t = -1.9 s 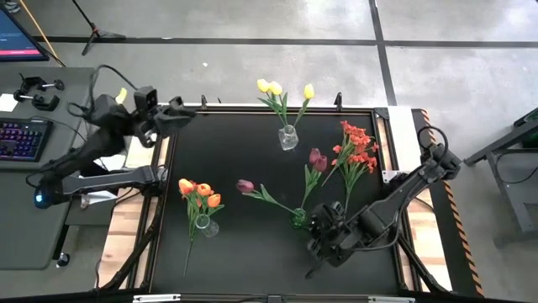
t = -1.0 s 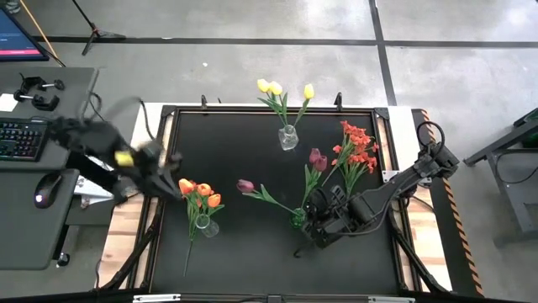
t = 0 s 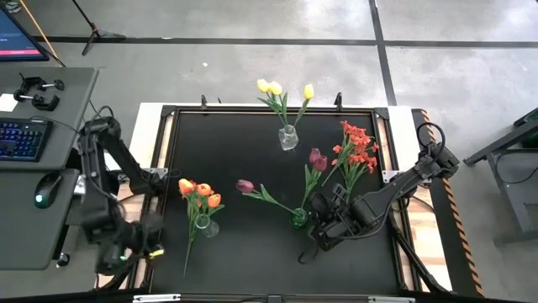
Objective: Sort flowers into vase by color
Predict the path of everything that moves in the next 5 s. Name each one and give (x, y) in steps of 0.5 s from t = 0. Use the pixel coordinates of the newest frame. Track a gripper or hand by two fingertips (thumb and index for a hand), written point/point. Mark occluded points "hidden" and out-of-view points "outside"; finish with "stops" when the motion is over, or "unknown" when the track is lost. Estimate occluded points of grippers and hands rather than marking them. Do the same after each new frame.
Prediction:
red flower bunch: (196, 215) (196, 215) (196, 215) (196, 215) (196, 215) (196, 215) (196, 215) (195, 211) (193, 201) (172, 123) (195, 77)
clear glass vase: (207, 226) (209, 224) (211, 223) (216, 221) (223, 218) stops
orange tulips: (201, 200) (203, 199) (206, 197) (212, 195) (222, 192) stops
left gripper: (149, 262)/(153, 260) (162, 254)/(168, 251) (176, 246)/(183, 242) (184, 240)/(194, 235) (184, 236)/(197, 232) (180, 244)/(193, 237) (183, 245)/(198, 238) (187, 240)/(197, 235) (189, 229)/(193, 226) (171, 157)/(173, 152) (222, 110)/(221, 106)
right gripper: (310, 214)/(307, 228) (310, 214)/(306, 228) (310, 214)/(306, 228) (309, 214)/(305, 228) (308, 214)/(304, 227) (308, 214)/(303, 227) (316, 205)/(317, 226) (317, 202)/(322, 224) (319, 201)/(325, 224) (330, 184)/(340, 209) (313, 157)/(311, 164)

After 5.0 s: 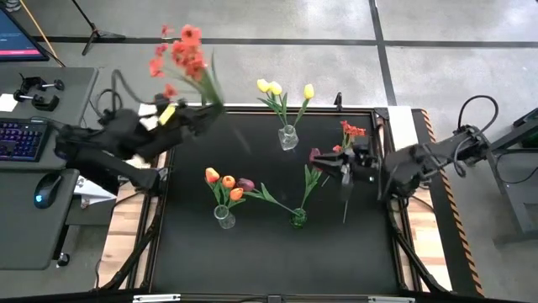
red flower bunch: (195, 77) (253, 82) (312, 86) (311, 84) (342, 85) (358, 95) (353, 119) (348, 143) (345, 153) stops
left gripper: (222, 110)/(221, 106) (269, 118)/(268, 114) (315, 126)/(315, 123) (313, 125)/(310, 117) (281, 128)/(277, 119) (253, 129)/(249, 119) (229, 126)/(227, 116) (205, 124)/(205, 114) (202, 126)/(202, 116) (212, 130)/(211, 121) (214, 130)/(213, 125)
right gripper: (313, 157)/(311, 164) (313, 145)/(310, 154) (313, 133)/(308, 143) (310, 131)/(308, 135) (344, 128)/(343, 131) (362, 130)/(361, 133) (358, 141)/(357, 145) (353, 153)/(352, 157) (324, 169)/(323, 174) (284, 185)/(283, 192) (266, 187)/(265, 199)

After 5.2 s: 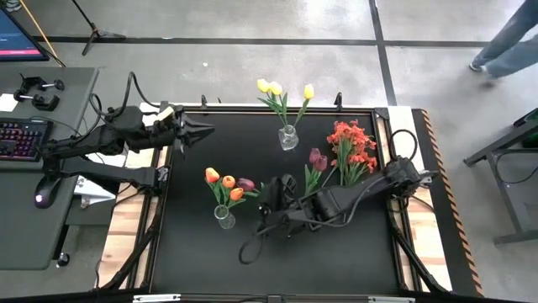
purple tulip: (266, 196) (266, 194) (267, 190) (268, 185) (268, 184) (269, 185) (269, 185) (269, 185) (269, 184) (272, 180) (282, 180)
right gripper: (259, 189)/(257, 202) (251, 190)/(253, 201) (259, 188)/(259, 197) (267, 186)/(266, 192) (270, 184)/(268, 189) (270, 181)/(268, 186) (270, 182)/(268, 187) (270, 183)/(268, 188) (270, 181)/(268, 186) (272, 175)/(270, 180) (281, 172)/(280, 178)

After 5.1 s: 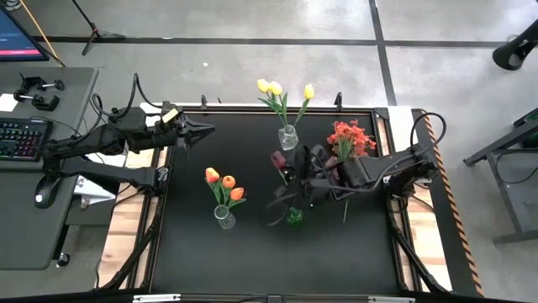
left gripper: (215, 130)/(215, 127) (217, 129)/(217, 126) (219, 127)/(219, 125) (221, 126)/(220, 124) (222, 133)/(222, 130) (223, 140)/(222, 138) (219, 152)/(219, 151) stops
right gripper: (283, 172)/(282, 178) (295, 163)/(291, 172) (306, 154)/(299, 166) (318, 146)/(308, 160) (328, 149)/(327, 163) (339, 152)/(346, 166) (355, 153)/(361, 165) (359, 161)/(359, 164) (345, 173)/(345, 175) (340, 176)/(340, 178) (340, 176)/(340, 178)

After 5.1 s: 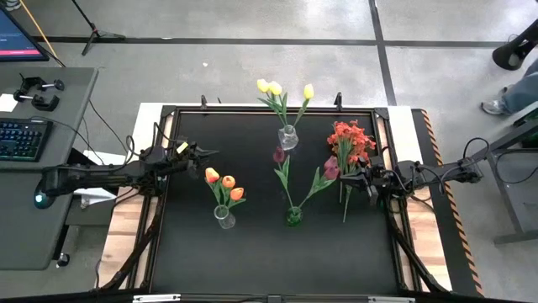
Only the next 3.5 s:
hand on the left: outside outside outside outside (24, 203)/(40, 188) (33, 191)/(45, 180) (35, 185)/(46, 176) (34, 184)/(46, 175)

